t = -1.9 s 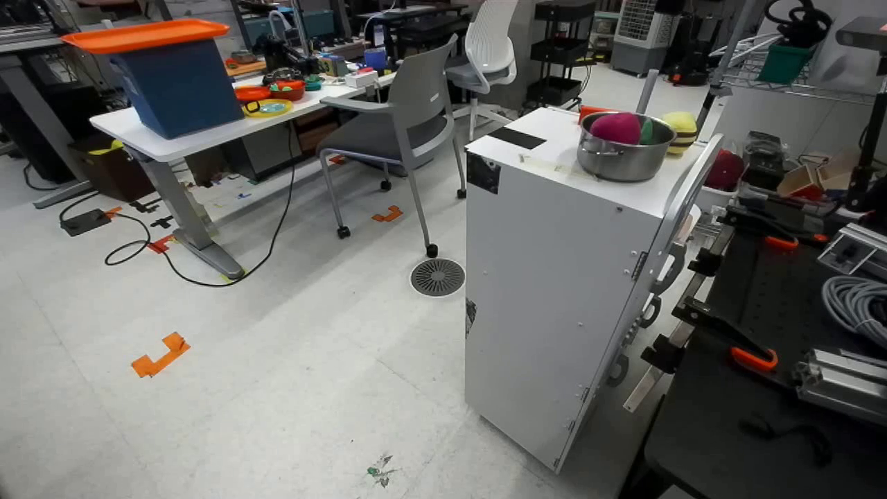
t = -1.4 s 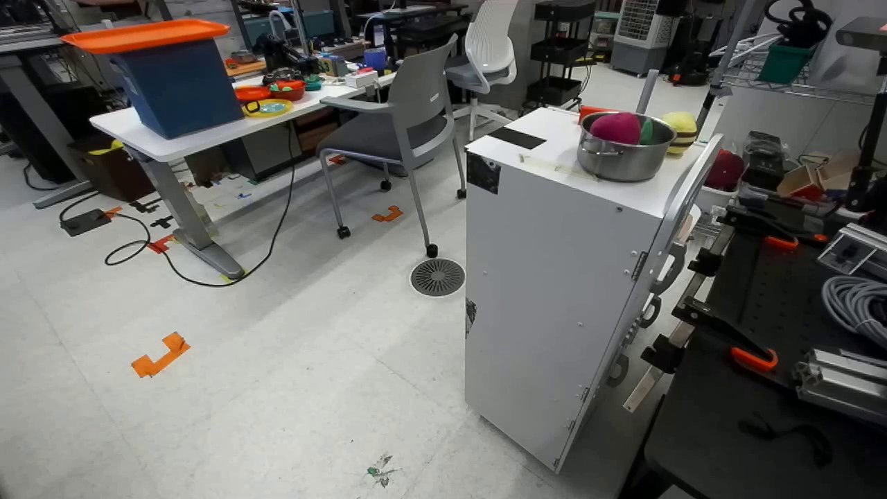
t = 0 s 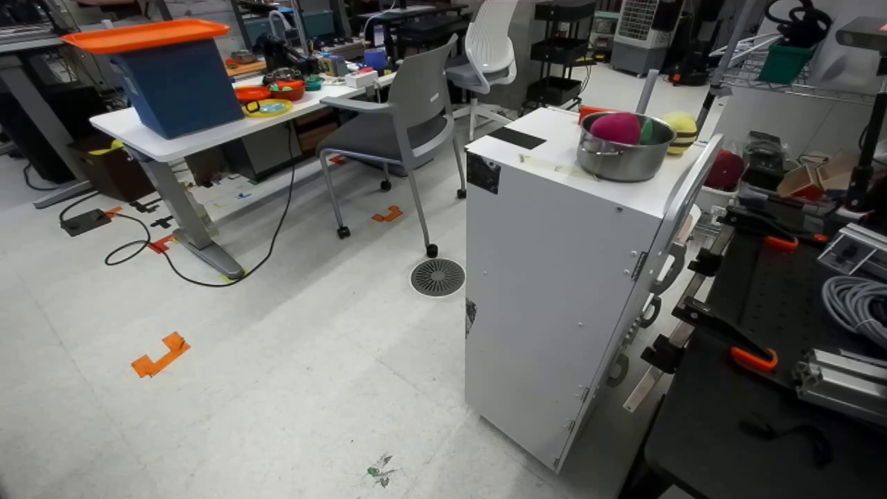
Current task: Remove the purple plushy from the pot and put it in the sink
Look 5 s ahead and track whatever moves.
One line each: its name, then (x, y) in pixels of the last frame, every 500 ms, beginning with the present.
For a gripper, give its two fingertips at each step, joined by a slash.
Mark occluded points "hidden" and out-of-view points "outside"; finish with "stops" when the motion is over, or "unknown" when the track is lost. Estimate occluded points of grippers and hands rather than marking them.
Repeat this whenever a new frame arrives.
purple plush radish with green leaves: (625, 133) (625, 133) (625, 133) (625, 133) (625, 133) (625, 134) (624, 135) (623, 128) (616, 108) (625, 86) (666, 51)
gripper: (703, 20)/(663, 30) (662, 53)/(624, 67) (643, 81)/(606, 97) (642, 101)/(604, 116) (644, 109)/(604, 121) (632, 121)/(612, 126) (622, 124)/(622, 125) (620, 117)/(618, 118) (616, 84)/(616, 84) (626, 57)/(625, 57) outside

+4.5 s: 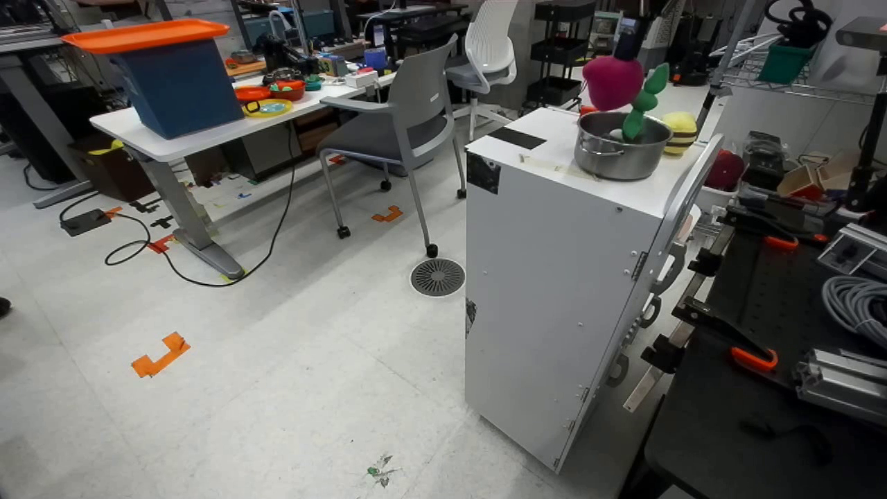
purple plush radish with green leaves: (622, 89) (663, 53) (704, 18) (729, 4) (723, 5) (718, 4) (731, 5) (738, 7) hidden hidden hidden
gripper: (625, 61)/(624, 61) outside outside outside outside outside outside outside outside outside outside

